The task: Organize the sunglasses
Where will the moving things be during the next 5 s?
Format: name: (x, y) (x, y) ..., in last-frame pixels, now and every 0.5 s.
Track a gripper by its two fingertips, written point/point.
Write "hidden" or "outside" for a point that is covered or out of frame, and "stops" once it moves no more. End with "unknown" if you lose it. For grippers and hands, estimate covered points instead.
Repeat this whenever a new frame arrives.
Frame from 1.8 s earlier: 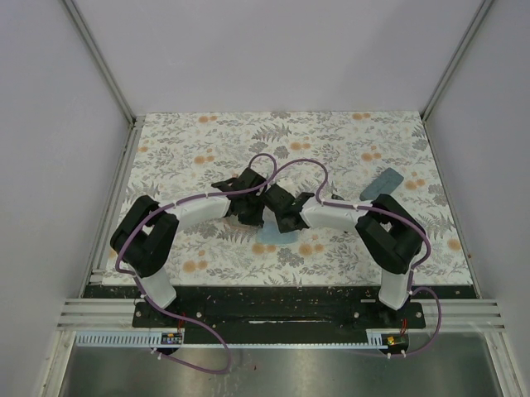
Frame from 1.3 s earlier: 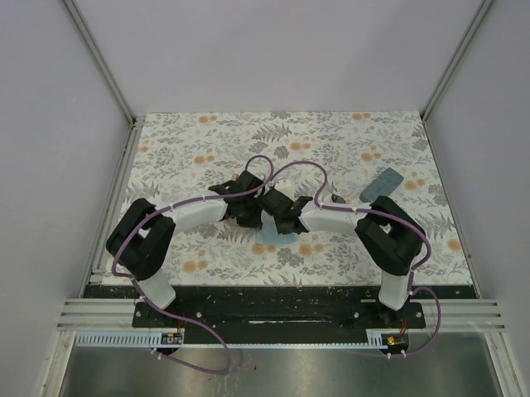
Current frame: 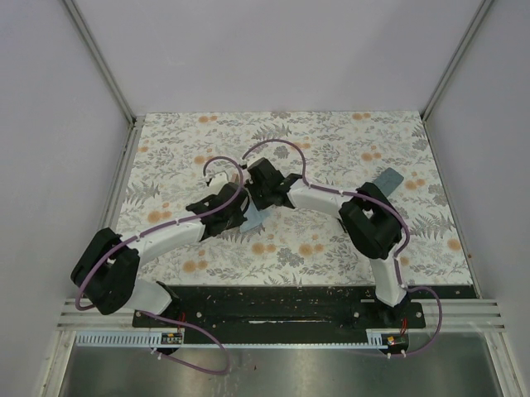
pink glasses case: (241, 203) (241, 203) (241, 203) (241, 203) (240, 202) (239, 202) (240, 203) (251, 213) (267, 230) stops
light blue cleaning cloth: (253, 216) (246, 211) (244, 211) (243, 212) (243, 212) (243, 212) (244, 212) (255, 221) (272, 238) (274, 241) (276, 242)
robot's left gripper: (239, 217)/(239, 217) (236, 217)/(236, 217) (235, 219)/(235, 219) (234, 224)/(238, 222) (234, 222)/(246, 217) (217, 202)/(236, 194) (208, 208)/(226, 201) (213, 218)/(230, 211) (235, 237)/(250, 226) (253, 229)/(261, 218) (258, 230)/(263, 222)
robot's right gripper: (257, 203)/(257, 203) (246, 195)/(246, 195) (241, 195)/(243, 193) (249, 187)/(253, 185) (262, 189)/(272, 188) (259, 200)/(270, 203) (252, 208)/(260, 210) (260, 214)/(260, 214) (282, 234)/(282, 234) (282, 235)/(282, 235) (278, 236)/(286, 236)

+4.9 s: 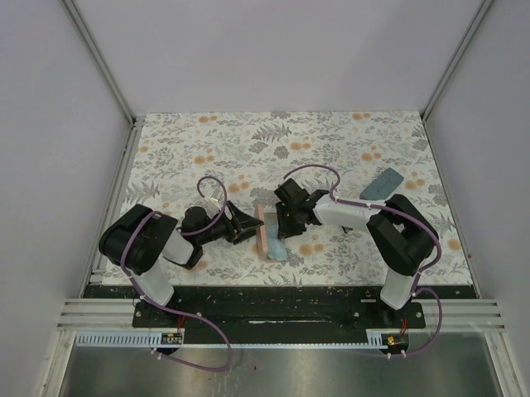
dark aviator sunglasses: (341, 213) (341, 213) (341, 213) (340, 213) (329, 213) (306, 211) (286, 209) (286, 210) (291, 214) stops
robot's right gripper: (279, 236)/(285, 236) (295, 213)/(317, 213) (327, 208)/(347, 205) (340, 212)/(344, 211) (324, 202)/(327, 203) (298, 217)/(308, 224) (300, 199)/(304, 201) (291, 209)/(291, 209) (303, 219)/(307, 221) (292, 206)/(301, 208) (290, 214)/(299, 215)

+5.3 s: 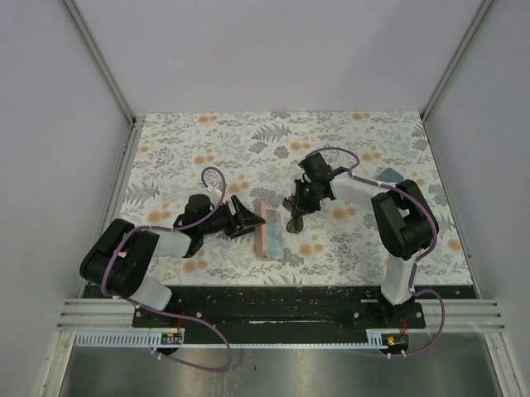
dark aviator sunglasses: (293, 213) (292, 213) (281, 226) (272, 234) (270, 235) (269, 236) (269, 236) (270, 236) (271, 236) hidden hidden
robot's left gripper: (256, 227)/(264, 220) (255, 227)/(263, 221) (255, 228)/(263, 221) (254, 228)/(263, 221) (251, 228)/(260, 222) (246, 228)/(254, 224) (245, 221)/(251, 219) (249, 225)/(252, 224) (267, 232)/(269, 232) (263, 225)/(266, 224) (215, 206)/(238, 208)
robot's right gripper: (293, 215)/(294, 215) (291, 213)/(292, 213) (281, 226)/(281, 226) (268, 235)/(269, 236) (266, 235)/(270, 236) (263, 228)/(278, 231) (288, 233)/(288, 233) (283, 236)/(283, 236) (281, 236)/(281, 236) (290, 232)/(290, 232) (306, 205)/(329, 204)

